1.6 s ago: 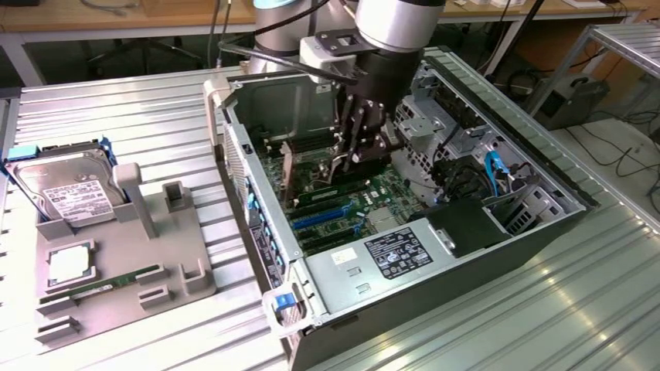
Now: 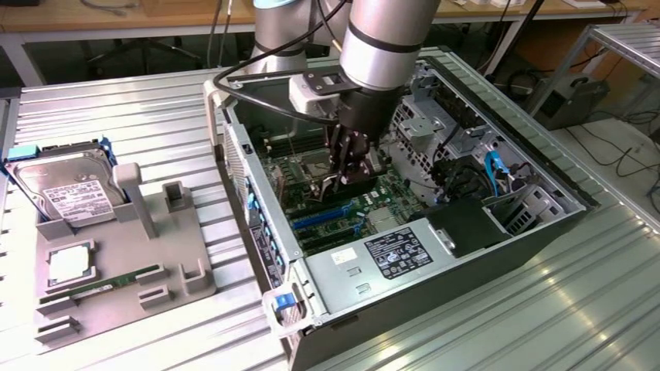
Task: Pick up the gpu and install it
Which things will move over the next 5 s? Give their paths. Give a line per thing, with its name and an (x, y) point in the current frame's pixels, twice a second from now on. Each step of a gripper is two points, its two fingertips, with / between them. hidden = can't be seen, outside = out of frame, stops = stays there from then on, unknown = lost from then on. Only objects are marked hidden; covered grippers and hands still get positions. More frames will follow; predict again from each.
small black graphics card: (348, 185) (346, 188) (345, 190) (343, 192) (342, 196) (340, 199) stops
gripper: (336, 180)/(341, 189) (335, 181)/(340, 190) (333, 183)/(338, 192) (331, 186)/(336, 195) (329, 189)/(334, 198) (328, 193)/(332, 201) stops

